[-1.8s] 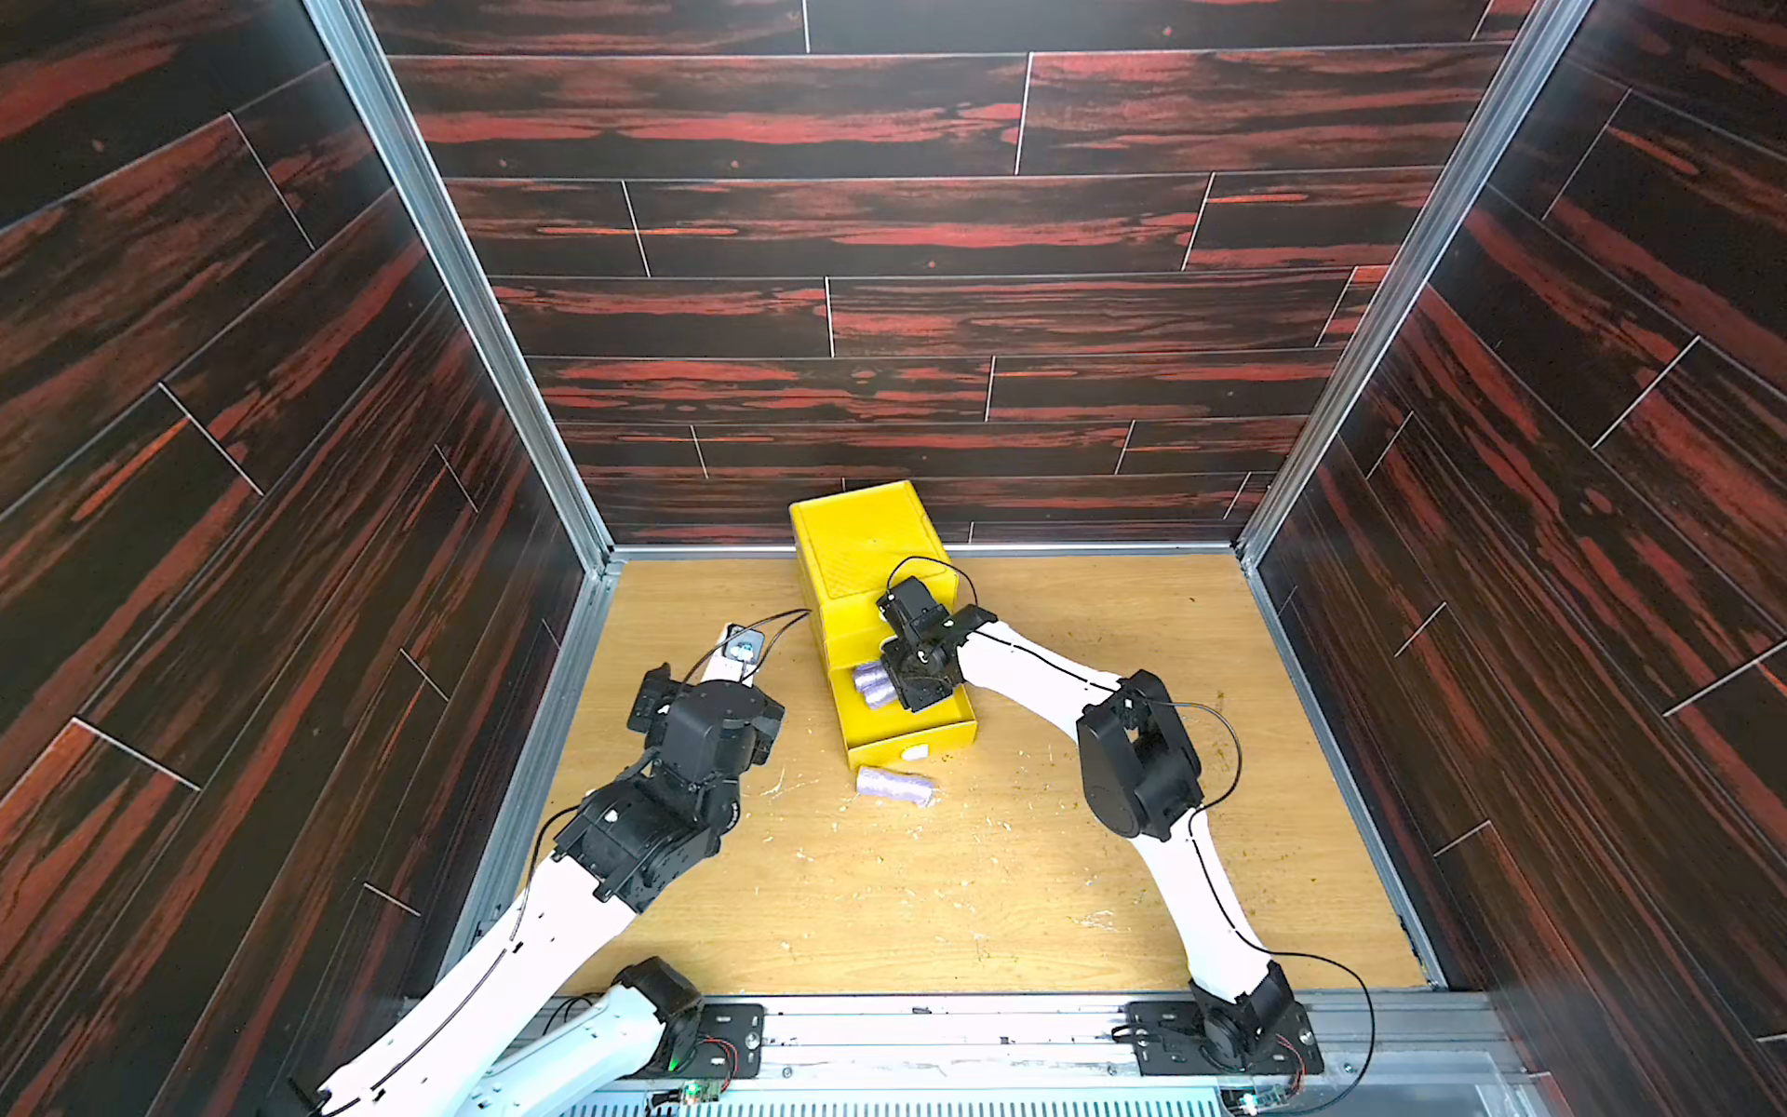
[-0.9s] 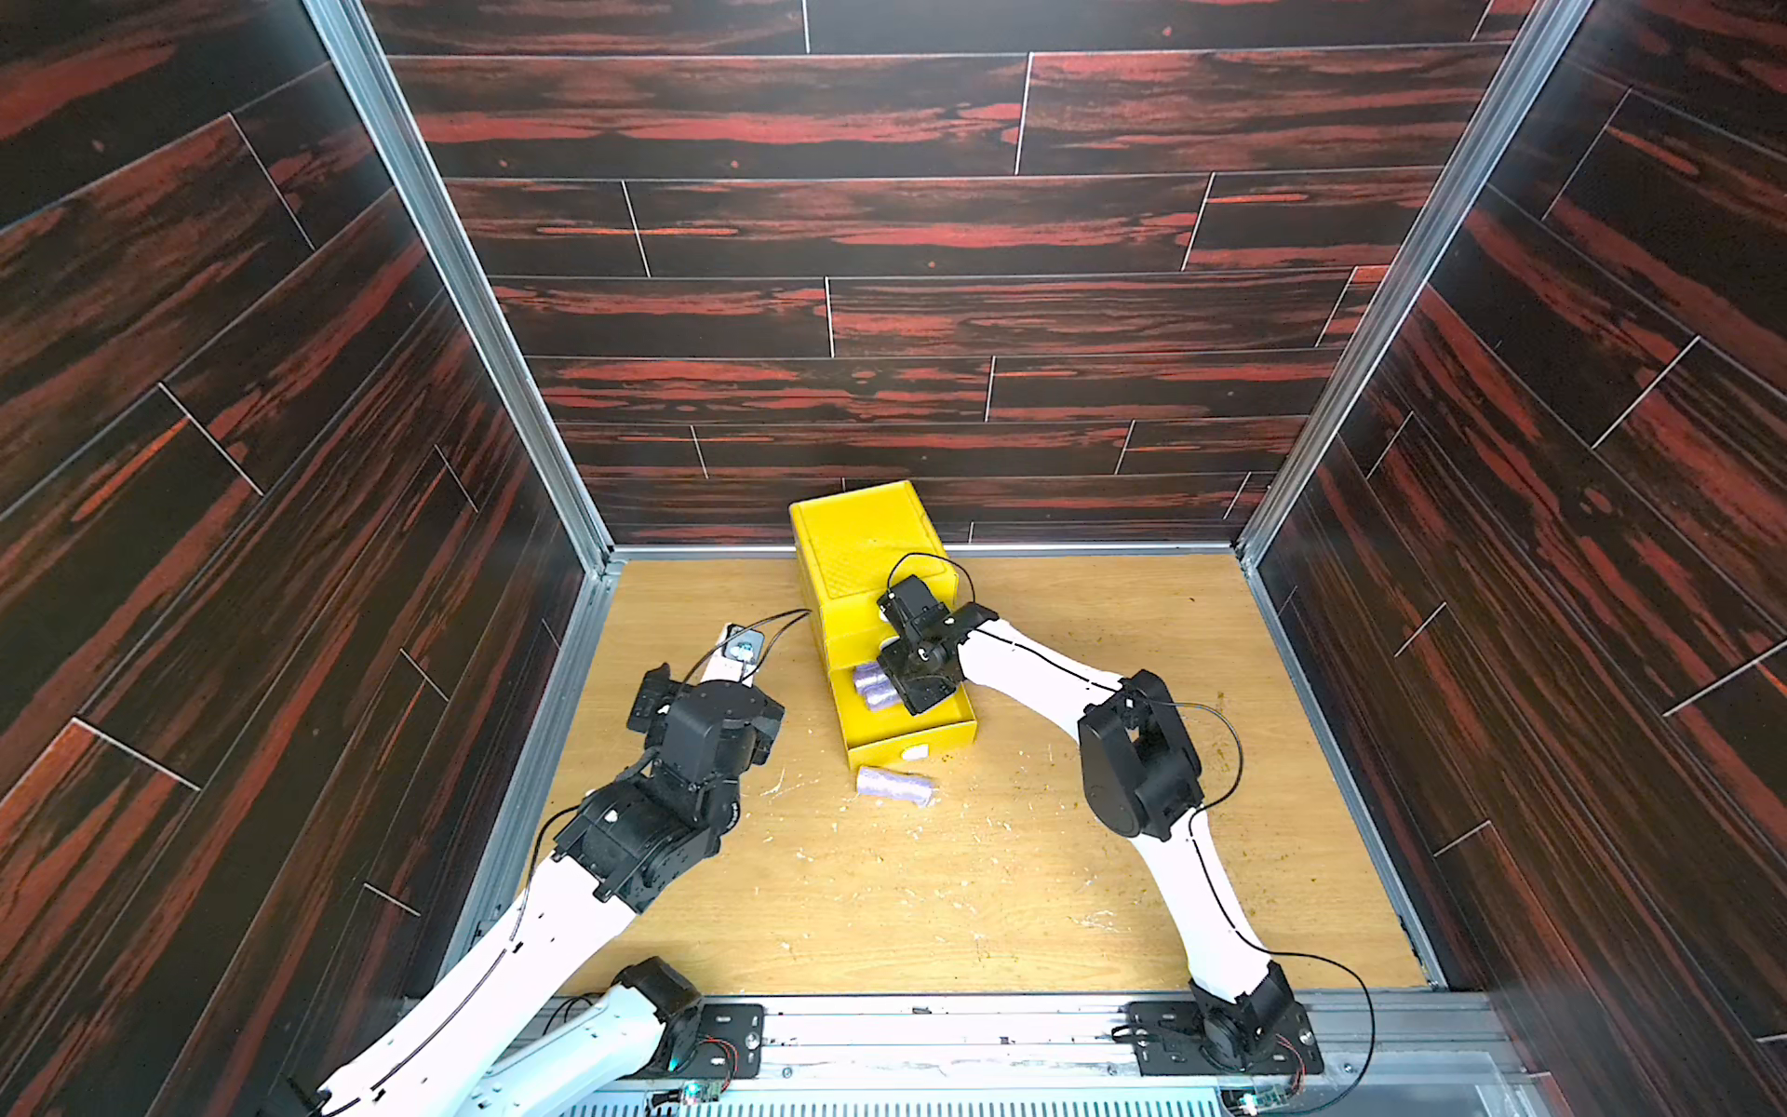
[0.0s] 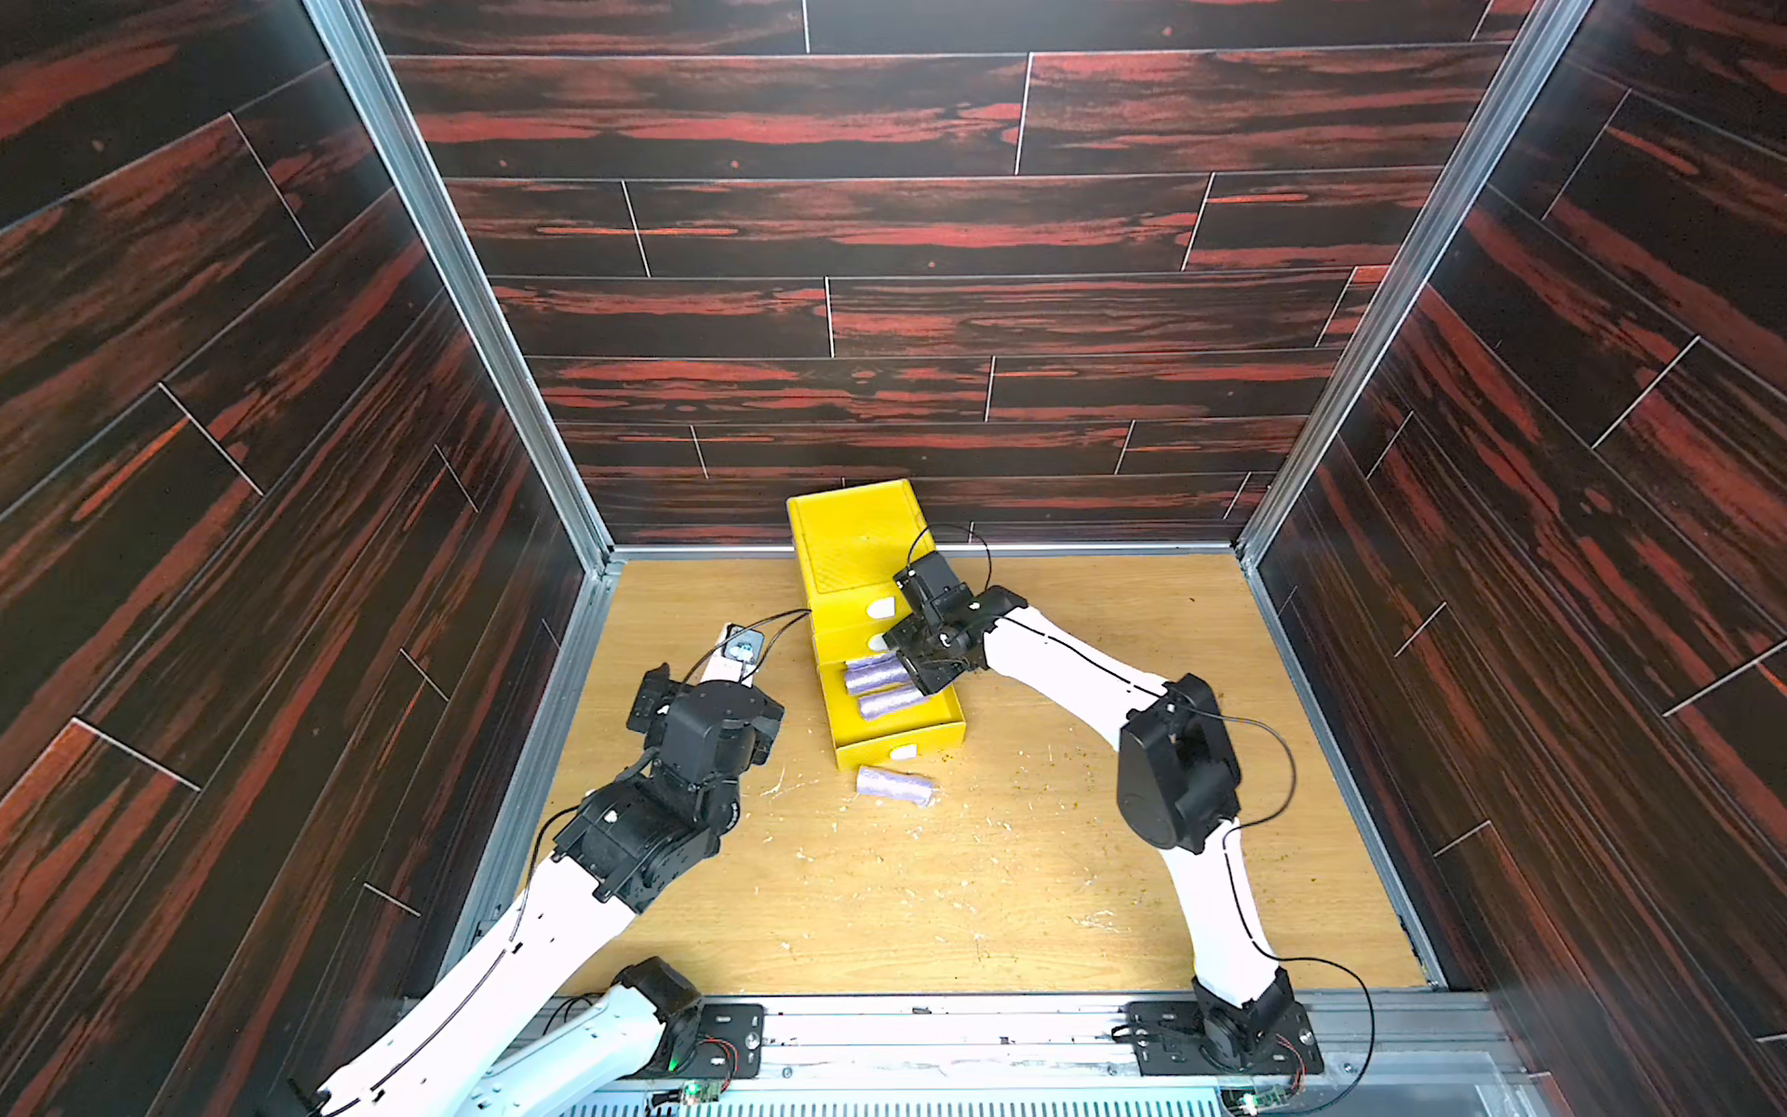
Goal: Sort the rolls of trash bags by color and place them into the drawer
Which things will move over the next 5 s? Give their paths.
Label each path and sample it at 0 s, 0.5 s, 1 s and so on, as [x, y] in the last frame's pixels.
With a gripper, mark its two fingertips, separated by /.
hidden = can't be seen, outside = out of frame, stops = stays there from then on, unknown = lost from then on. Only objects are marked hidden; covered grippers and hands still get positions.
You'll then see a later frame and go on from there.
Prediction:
robot's left gripper: [665, 669]/[747, 690] [667, 669]/[747, 690] [839, 671]/[880, 727] [883, 748]/[888, 810] [910, 794]/[910, 831] [901, 777]/[903, 818] [900, 768]/[902, 811] [890, 772]/[893, 815] [888, 781]/[892, 819] [889, 782]/[892, 806] [890, 776]/[893, 787]
robot's right gripper: [894, 647]/[914, 675] [928, 658]/[948, 687] [1055, 659]/[1071, 689] [1108, 692]/[1124, 722] [1108, 708]/[1123, 737] [1110, 712]/[1124, 741] stops

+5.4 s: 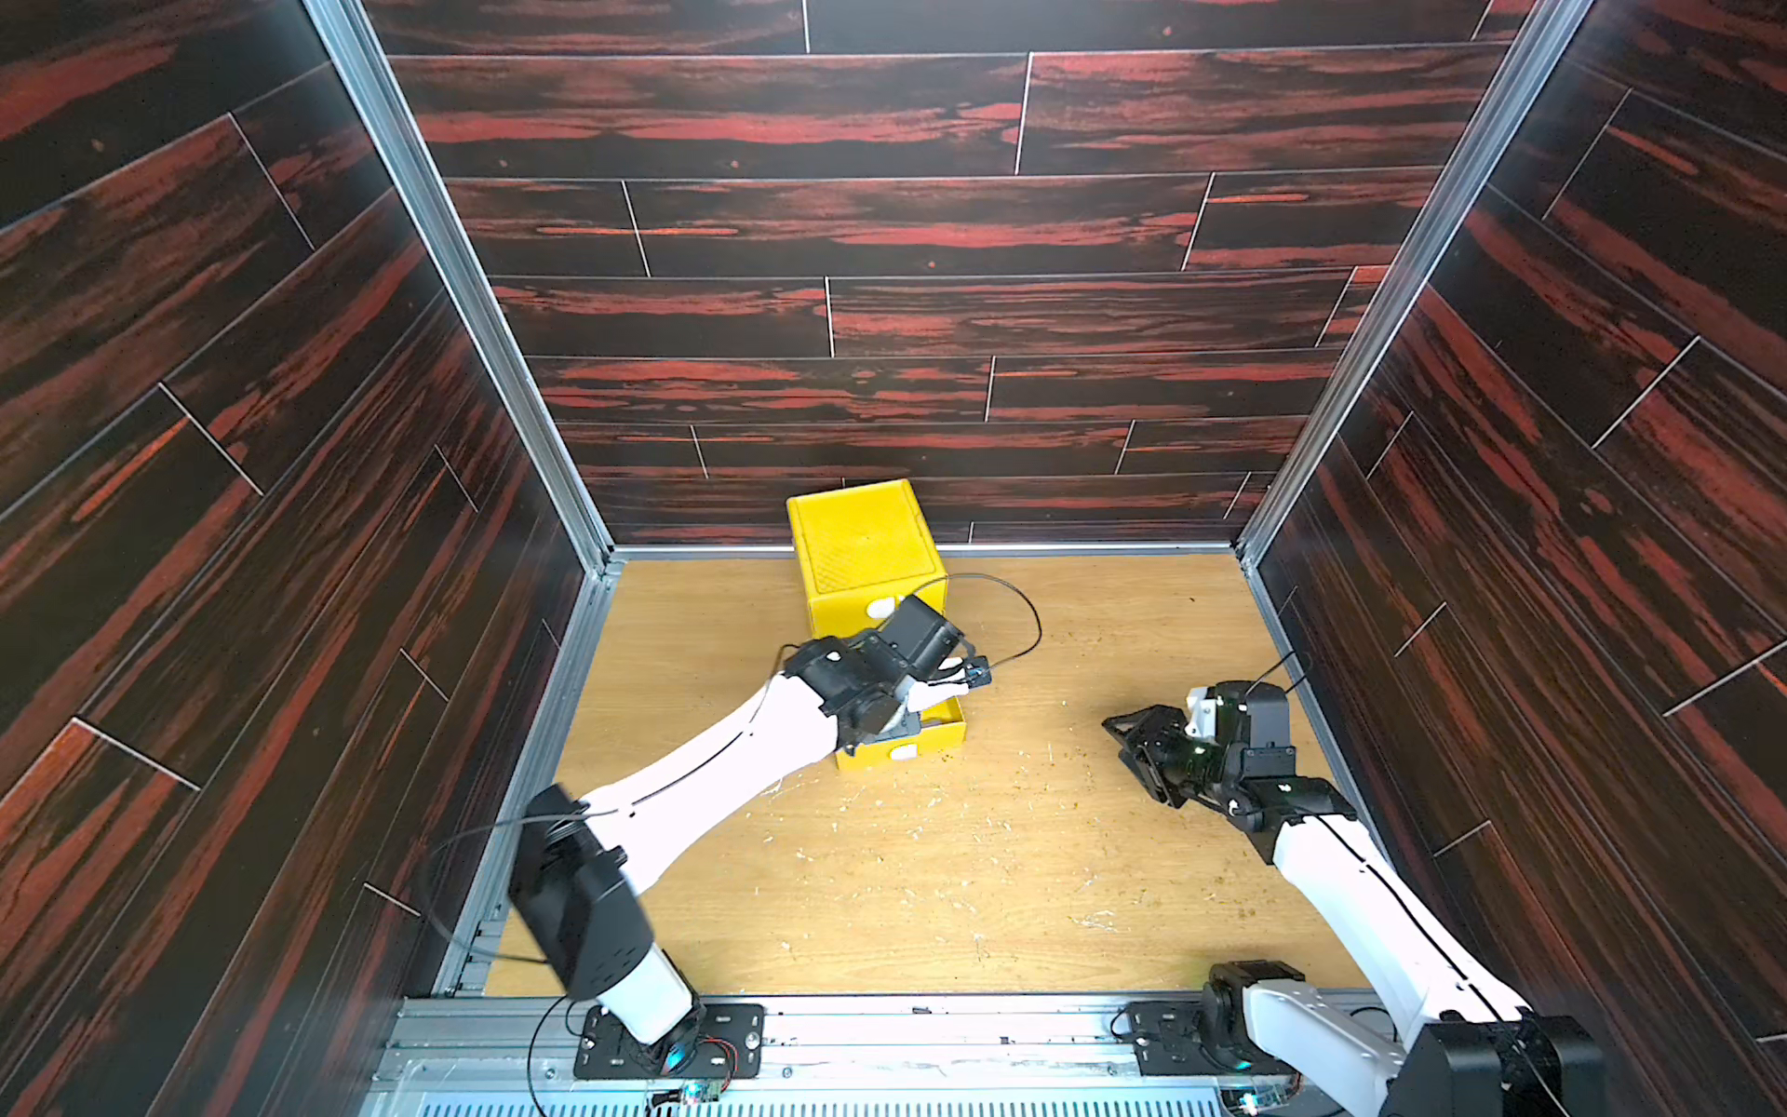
robot's left gripper: [887, 679]/[890, 692] [882, 685]/[883, 697] [885, 684]/[887, 695] [878, 686]/[880, 700] [878, 682]/[883, 706] [873, 668]/[880, 700] [810, 555]/[854, 584] [728, 495]/[788, 465] [775, 544]/[818, 507] [779, 551]/[814, 526] [788, 551]/[816, 531]
robot's right gripper: [1105, 724]/[1118, 752] [1105, 724]/[1119, 752] [1104, 727]/[1118, 755] [1103, 728]/[1116, 756] [1102, 729]/[1116, 757] [1102, 729]/[1116, 757] [1104, 724]/[1117, 752] [1093, 724]/[1105, 753] [1084, 736]/[1097, 764] [1046, 738]/[1059, 759] [995, 777]/[1004, 792]

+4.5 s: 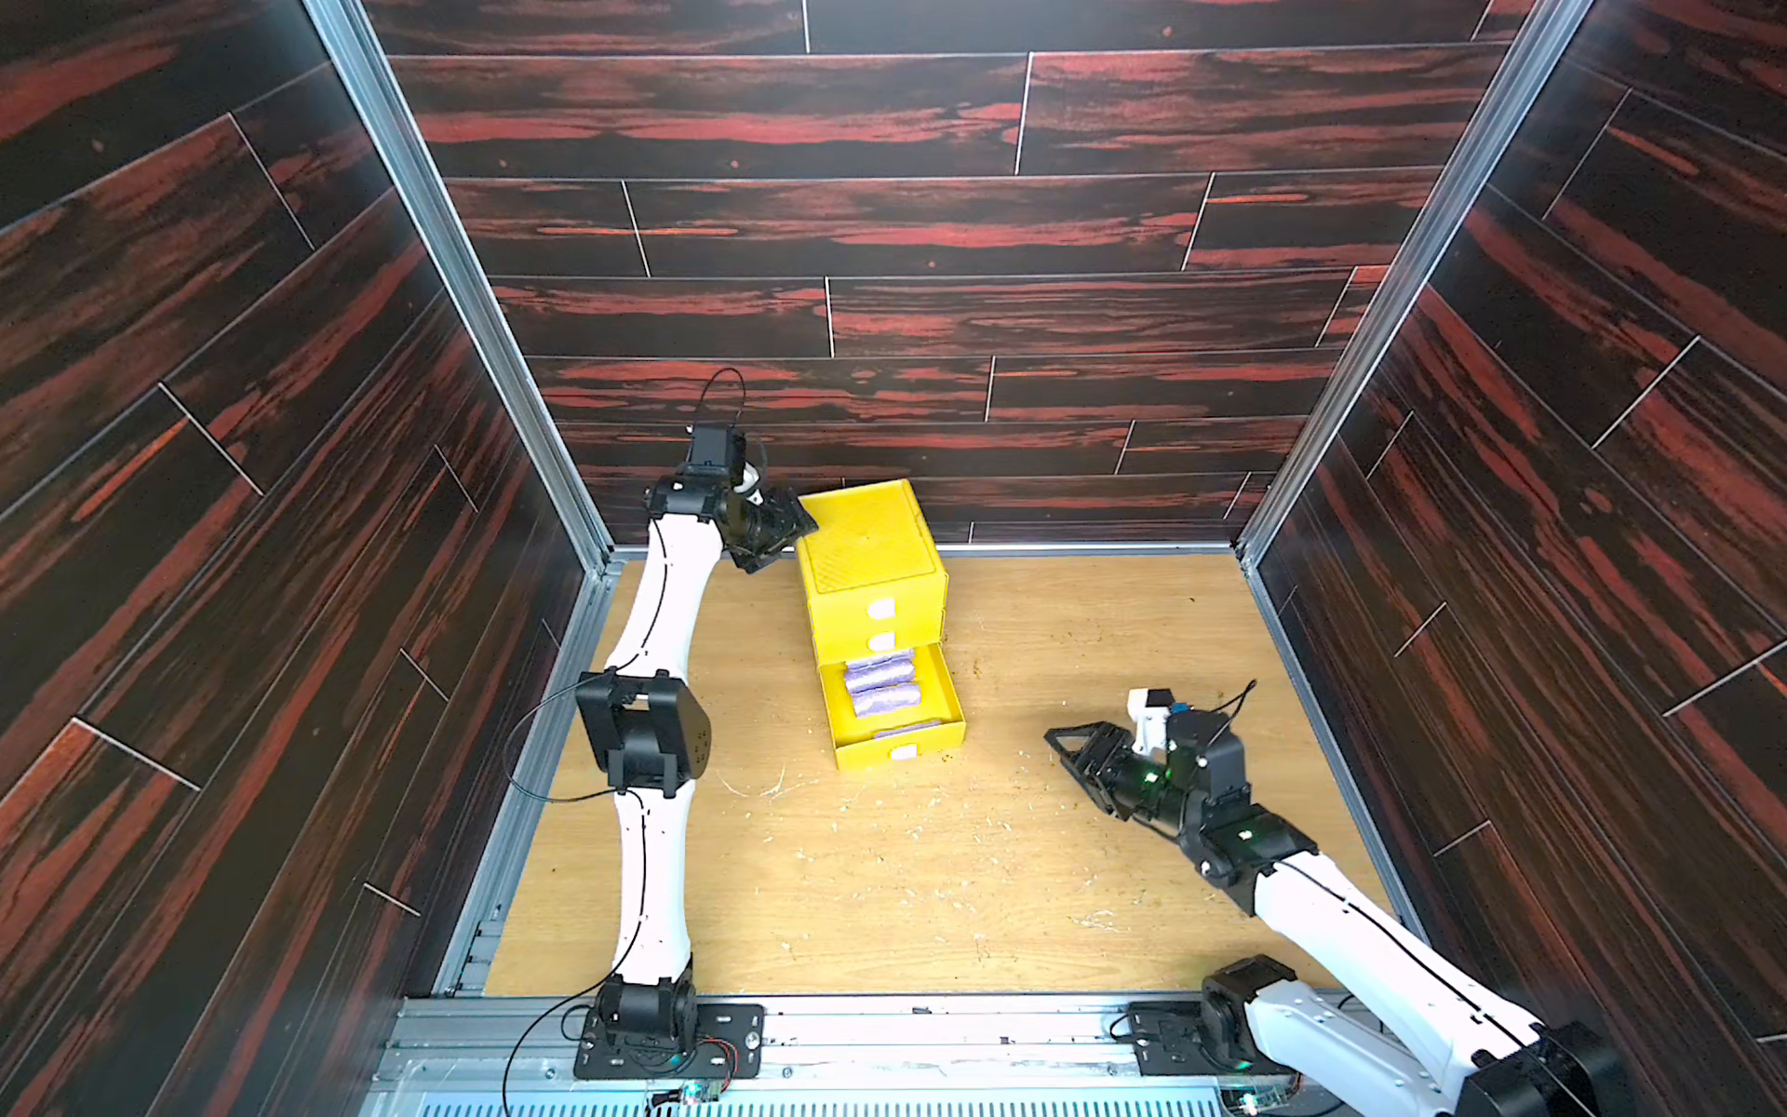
yellow drawer: [891, 707] [891, 707] [891, 707] [891, 707] [891, 705] [887, 692] [881, 671] [876, 654] [873, 644] stops
robot's right gripper: [1045, 738]/[1059, 759] [995, 777]/[1004, 792] [947, 783]/[952, 802] [914, 755]/[915, 768] [900, 727]/[900, 740] [900, 718]/[900, 718] [891, 694]/[891, 695] [881, 675]/[881, 676] [875, 665]/[875, 666] [873, 662]/[873, 663] [894, 666]/[897, 668]

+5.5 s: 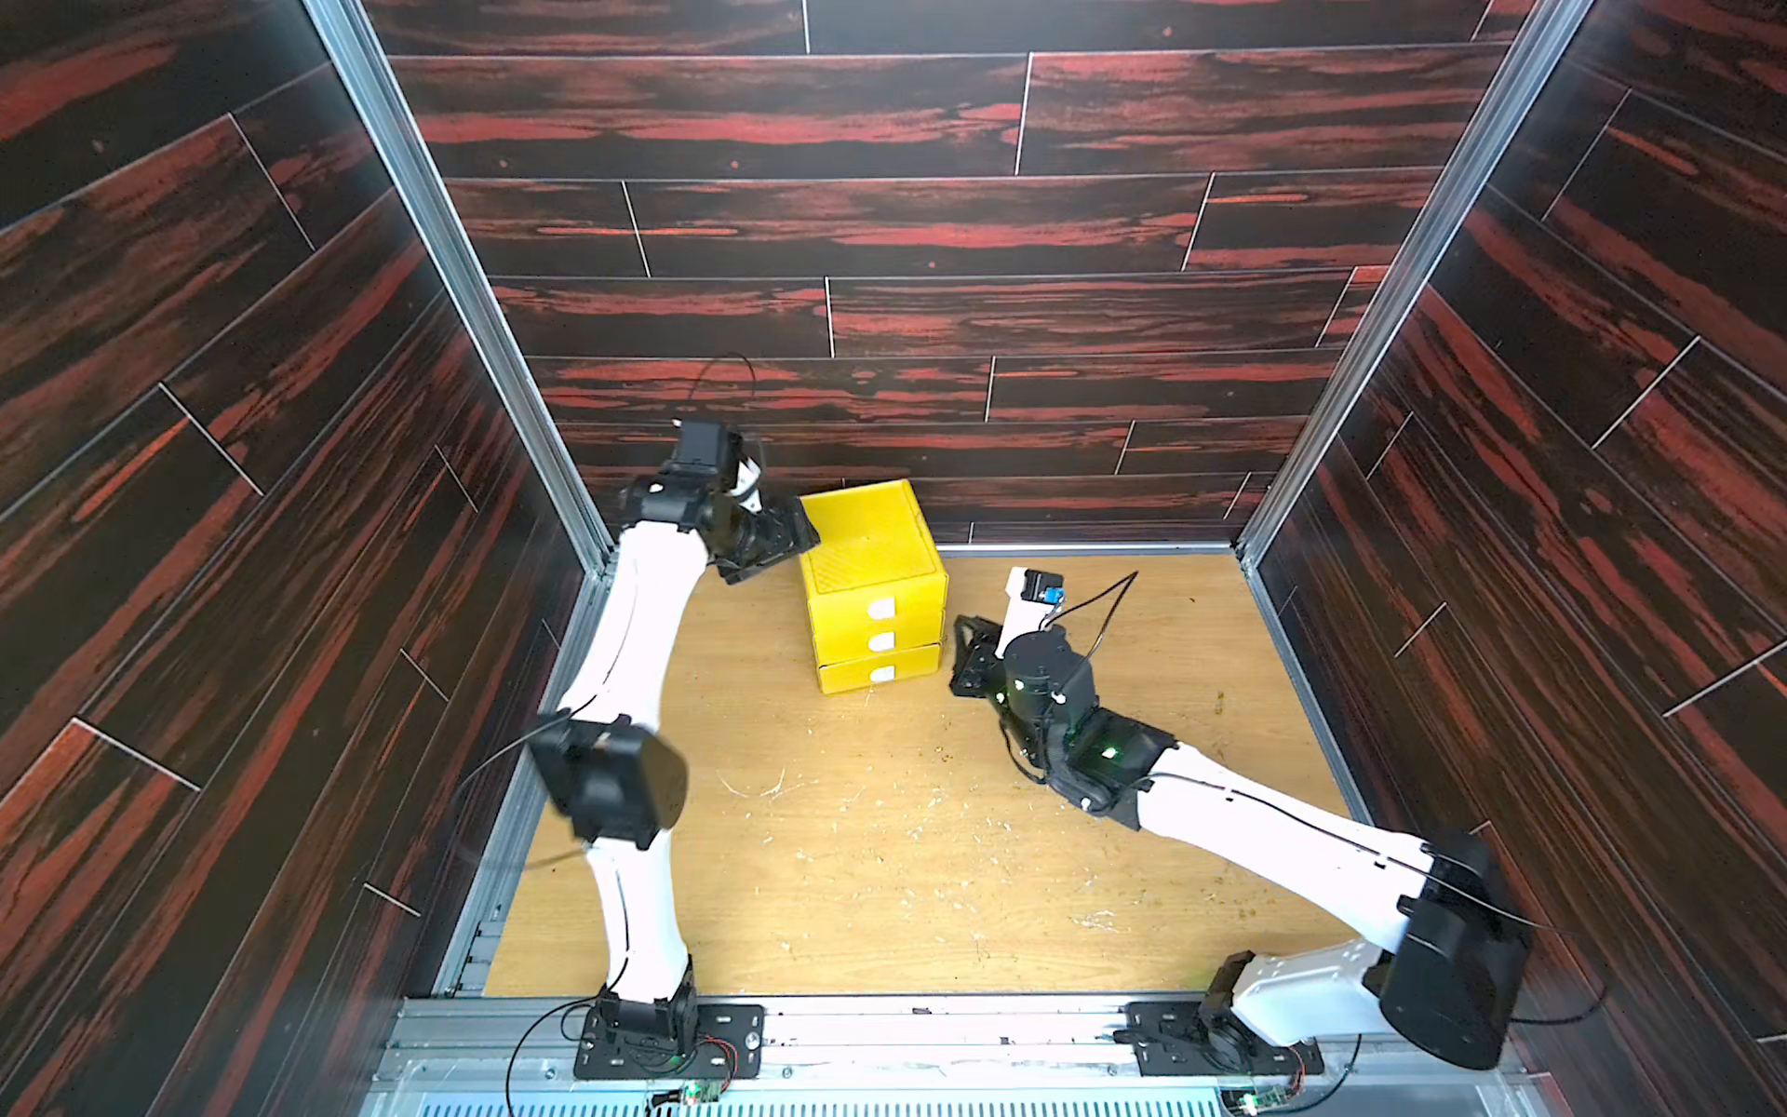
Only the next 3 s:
robot's left gripper: [763, 561]/[813, 538] [625, 641]/[697, 607] [604, 719]/[673, 682] [597, 727]/[665, 690] [626, 721]/[693, 694] stops
robot's right gripper: [960, 620]/[974, 622] [1133, 617]/[1177, 627] [1197, 679]/[1238, 696] [1201, 696]/[1239, 713] [1178, 679]/[1216, 691] [1155, 675]/[1224, 693] [1149, 684]/[1218, 698]

